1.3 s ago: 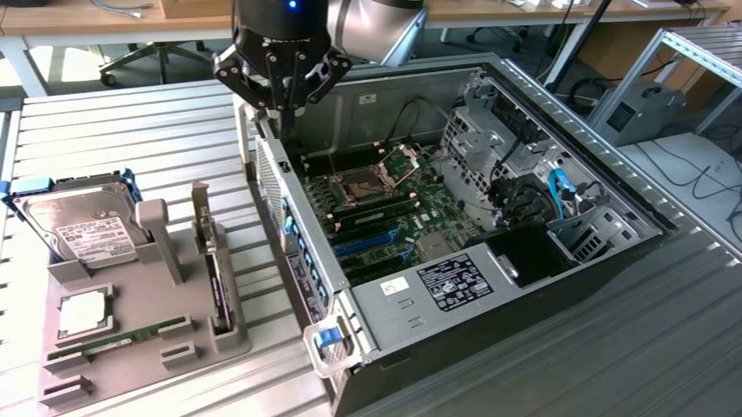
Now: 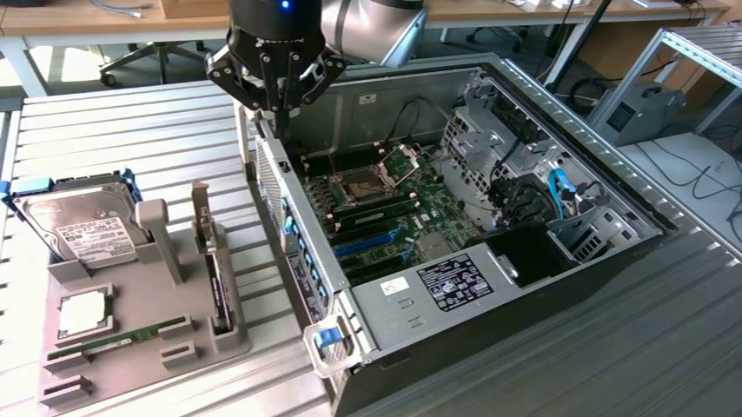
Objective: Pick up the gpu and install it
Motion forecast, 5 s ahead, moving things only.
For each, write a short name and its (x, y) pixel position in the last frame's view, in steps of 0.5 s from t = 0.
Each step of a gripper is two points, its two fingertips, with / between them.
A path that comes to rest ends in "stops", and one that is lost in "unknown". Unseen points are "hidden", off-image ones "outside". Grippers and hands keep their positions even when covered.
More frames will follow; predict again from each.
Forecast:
gripper: (283, 133)/(283, 133) (282, 133)/(281, 134) (280, 134)/(280, 134) (278, 134)/(278, 134) (277, 134)/(276, 134) (276, 134)/(275, 135) (274, 135)/(273, 135) (273, 135)/(272, 135) stops

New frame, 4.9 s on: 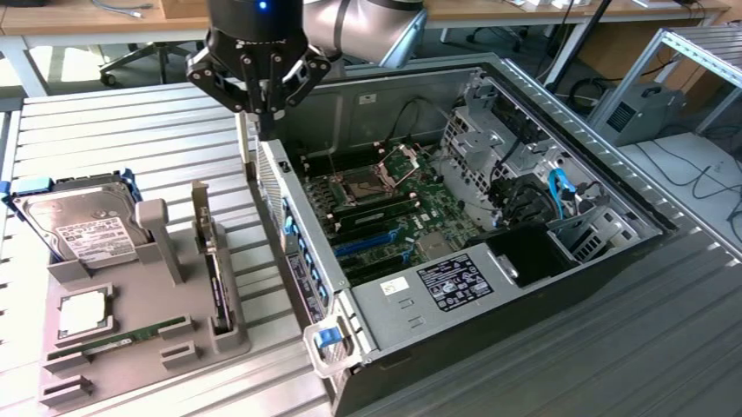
gripper: (268, 136)/(268, 136) (267, 136)/(266, 136) (265, 136)/(265, 136) (263, 137)/(263, 137) (260, 137)/(259, 137) (258, 138)/(257, 138) (256, 138)/(255, 138) (254, 138)/(254, 138) (252, 139)/(251, 139) (248, 139)/(247, 139) (244, 140)/(243, 140)

